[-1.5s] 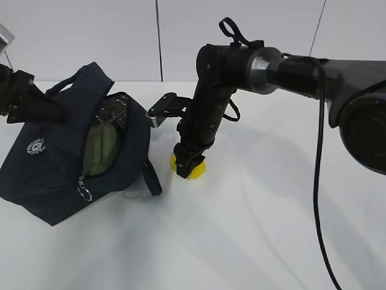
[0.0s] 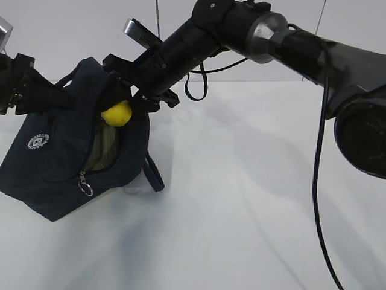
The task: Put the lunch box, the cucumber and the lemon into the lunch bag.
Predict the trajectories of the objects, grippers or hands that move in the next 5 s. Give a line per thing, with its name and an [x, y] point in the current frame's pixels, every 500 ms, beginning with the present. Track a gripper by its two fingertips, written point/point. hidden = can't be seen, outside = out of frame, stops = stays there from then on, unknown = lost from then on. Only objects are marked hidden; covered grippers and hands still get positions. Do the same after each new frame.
yellow lemon: [117, 113] [115, 122] [112, 132] [113, 132] [113, 132] [113, 132] [113, 132] [113, 132] [114, 132] [117, 133] [118, 130]
robot's left gripper: [75, 104]/[75, 104] [75, 105]/[75, 105] [73, 110]/[73, 110] [70, 116]/[70, 116] [69, 116]/[69, 116] [69, 116]/[69, 116] [69, 116]/[69, 116] [69, 114]/[69, 114] [70, 113]/[70, 113] [71, 112]/[71, 112] [76, 106]/[76, 106]
robot's right gripper: [100, 110]/[117, 116] [88, 102]/[118, 115] [94, 103]/[120, 113] [119, 117]/[144, 123] [149, 118]/[174, 119] [136, 133]/[160, 138] [136, 133]/[160, 138] [134, 132]/[158, 137] [135, 130]/[153, 134] [136, 135]/[147, 138] [140, 134]/[141, 134]

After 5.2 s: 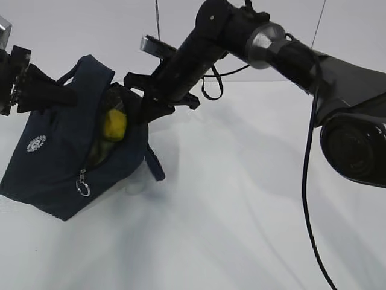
yellow lemon: [115, 125] hidden hidden hidden hidden [172, 134] stops
navy zippered lunch bag: [77, 141] [112, 133] [148, 125] [167, 130] [177, 136] stops
robot's left gripper: [79, 101]/[79, 101] [115, 89]/[115, 89] [131, 83]/[131, 83] [155, 103]/[155, 103] [161, 110]/[161, 110] [142, 111]/[143, 109] [142, 112]/[144, 98] [132, 107]/[134, 93] [124, 86]/[128, 74] [91, 85]/[99, 77] [72, 84]/[82, 78]
robot's right gripper: [140, 120]/[140, 120] [161, 68]/[162, 68] [185, 80]/[185, 80] [205, 86]/[205, 86] [205, 89]/[205, 89] [191, 94]/[196, 93] [178, 81]/[201, 79] [171, 51]/[197, 50] [175, 25]/[202, 21] [178, 20]/[205, 14] [219, 53]/[247, 44]

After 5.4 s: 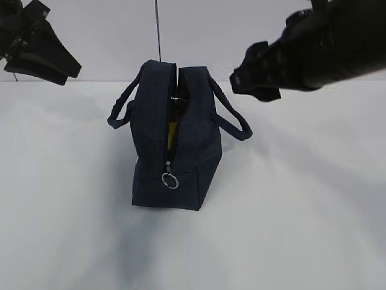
robot's right gripper: [234, 87]/[261, 77] [219, 128]/[243, 118] [213, 142]/[236, 129] [206, 188]/[226, 172] [190, 221]/[208, 203] [174, 202]/[192, 186] [165, 198]/[182, 184] [152, 186]/[169, 173] [150, 186]/[168, 175] [150, 193]/[167, 181] [145, 193]/[162, 181]

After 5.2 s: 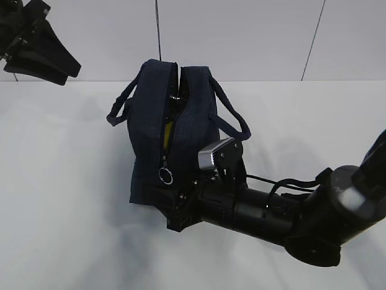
yellow lemon: [168, 134] [168, 134] [169, 134] [170, 134] [172, 132] [175, 130] [177, 128] hidden hidden hidden hidden
robot's left gripper: [70, 79]/[79, 73] [70, 79]/[79, 73] [69, 80]/[79, 74] [74, 93]/[84, 90] [76, 106]/[87, 105] [68, 139]/[80, 141] [87, 179]/[99, 182] [112, 176]/[123, 181] [134, 161]/[145, 166] [150, 149]/[155, 152] [152, 152]/[152, 152]
robot's right gripper: [145, 193]/[162, 181] [150, 189]/[160, 183] [159, 180]/[159, 180] [153, 190]/[153, 190] [158, 189]/[158, 189] [164, 175]/[164, 175] [173, 146]/[173, 146] [169, 109]/[169, 109] [168, 86]/[168, 86] [169, 84]/[169, 84] [174, 76]/[174, 76]

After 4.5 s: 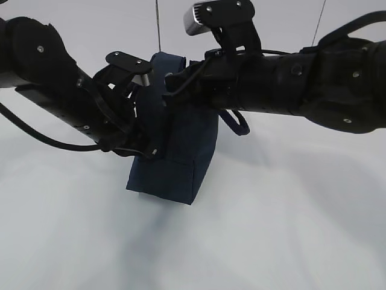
navy zippered lunch bag: [174, 129] [174, 129] [164, 135] [158, 140] [156, 142] [155, 144] [154, 144] [154, 144] [150, 143] [147, 147] [146, 149]
robot's left gripper: [151, 149]/[155, 152] [151, 152]/[152, 152] [139, 158]/[140, 158] [128, 166]/[128, 166] [124, 172]/[124, 173] [114, 152]/[124, 157] [102, 106]/[121, 110] [136, 93]/[154, 95] [142, 110]/[143, 110] [137, 119]/[137, 119] [135, 120]/[136, 120]
robot's right gripper: [169, 84]/[169, 84] [174, 74]/[174, 74] [174, 51]/[174, 51] [175, 40]/[175, 40] [187, 54]/[187, 54] [188, 53]/[188, 53] [188, 53]/[188, 53] [188, 53]/[188, 53] [189, 54]/[189, 54] [194, 65]/[194, 65] [201, 66]/[201, 66]

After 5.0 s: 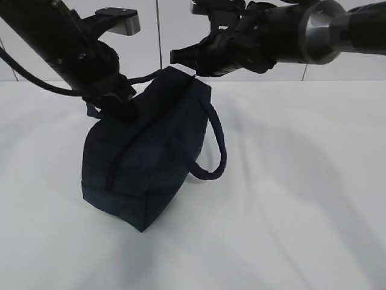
navy zippered lunch bag: [146, 149] [144, 151] [143, 154] [140, 153] [135, 152] [133, 152] [133, 152] [132, 152] [129, 154] stops
robot's left gripper: [135, 120]/[136, 120] [134, 120]/[134, 120] [134, 121]/[134, 121] [133, 104]/[144, 110] [147, 96]/[158, 100] [145, 89]/[151, 92] [128, 76]/[141, 81] [136, 92]/[138, 92] [135, 96]/[135, 96] [135, 96]/[135, 96] [126, 91]/[140, 96]
robot's right gripper: [201, 66]/[201, 66] [203, 80]/[203, 80] [205, 92]/[205, 92] [201, 89]/[201, 89] [197, 97]/[197, 97] [194, 86]/[194, 86] [195, 87]/[195, 87] [195, 87]/[195, 87] [196, 100]/[196, 100] [193, 96]/[196, 96] [197, 71]/[217, 68]

